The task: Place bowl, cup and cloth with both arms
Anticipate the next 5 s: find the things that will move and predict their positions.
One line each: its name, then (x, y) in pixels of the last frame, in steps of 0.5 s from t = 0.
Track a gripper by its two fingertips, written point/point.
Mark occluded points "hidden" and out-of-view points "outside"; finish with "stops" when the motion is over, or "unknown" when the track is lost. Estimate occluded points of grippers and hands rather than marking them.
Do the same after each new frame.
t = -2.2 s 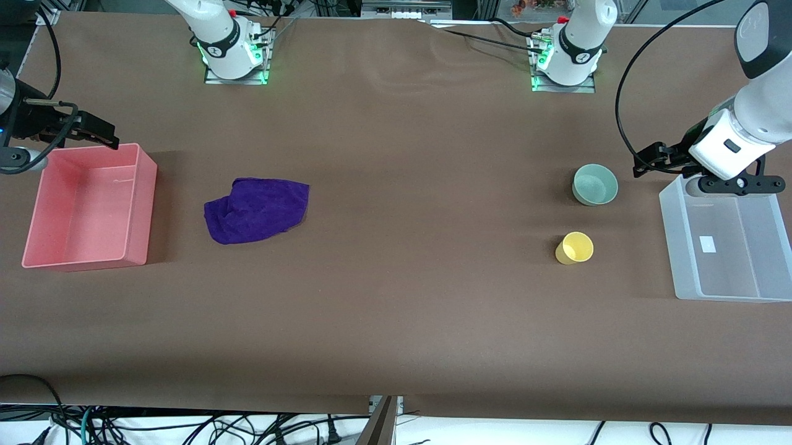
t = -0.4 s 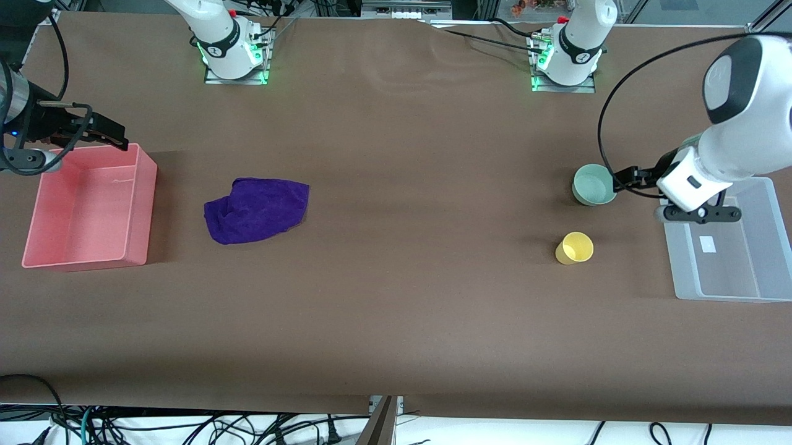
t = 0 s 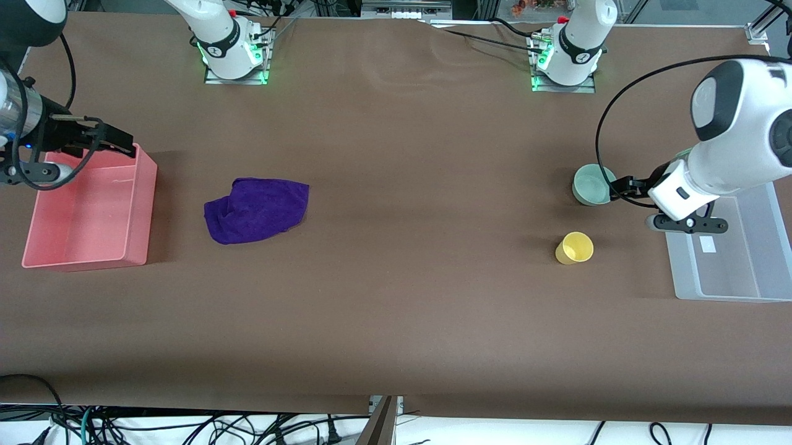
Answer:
purple cloth: (256, 209) (256, 209) (256, 209) (256, 209) (256, 209) (256, 210) (248, 212) (164, 201) (116, 193) (92, 187) (91, 191)
green bowl: (595, 185) (595, 185) (595, 185) (595, 185) (595, 187) (604, 190) (664, 187) (710, 199) (717, 210) (714, 219) (712, 224)
robot's left gripper: (612, 196)/(652, 199) (610, 195)/(644, 206) (593, 191)/(622, 208) (593, 197)/(617, 217) (599, 205)/(605, 210) (609, 209)/(609, 210) (669, 210)/(670, 211) (722, 220)/(722, 221) (717, 239)/(717, 240) (714, 241)/(718, 251) (725, 230)/(740, 262)
robot's right gripper: (84, 153)/(132, 153) (111, 161)/(157, 159) (154, 182)/(193, 180) (196, 196)/(229, 193) (217, 208)/(248, 204) (229, 209)/(248, 207) (232, 211)/(234, 210) (140, 185)/(142, 185) (30, 150)/(32, 149) (24, 153)/(26, 152) (36, 172)/(56, 164)

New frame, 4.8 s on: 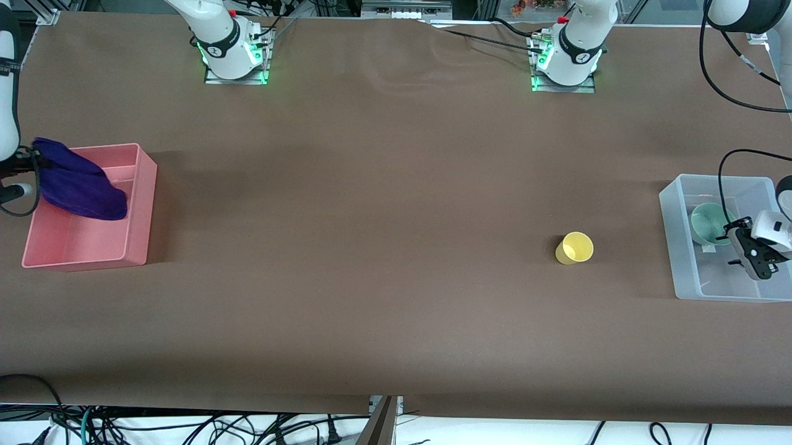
purple cloth: (79, 184) (101, 197) stops
yellow cup: (574, 248) (574, 248) (574, 248) (574, 248) (574, 248) (573, 251) (585, 236) (657, 198) (705, 215) (740, 227) (730, 224)
robot's left gripper: (718, 240)/(729, 261) (727, 216)/(742, 251) (665, 215)/(687, 250) (606, 232)/(629, 262) (579, 248)/(599, 274) (577, 260)/(581, 265) (591, 249)/(592, 250) (672, 210)/(673, 211) (761, 213)/(762, 214) (752, 239)/(753, 240) (738, 231)/(739, 232)
robot's right gripper: (42, 166)/(49, 163) (4, 185)/(43, 171) (46, 180)/(96, 169) (33, 177)/(90, 166) (31, 160)/(86, 158) (34, 160)/(89, 159) (36, 160)/(91, 159) stops

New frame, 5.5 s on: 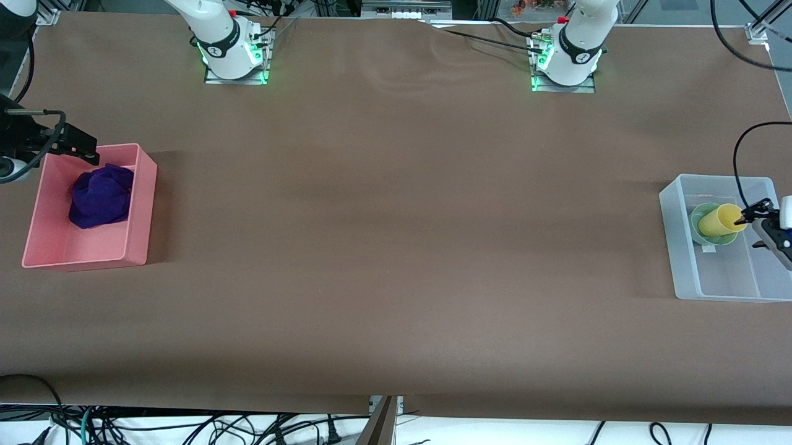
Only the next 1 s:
robot's left gripper: (736, 224)/(753, 243) (696, 198)/(730, 222) (647, 178)/(690, 195)

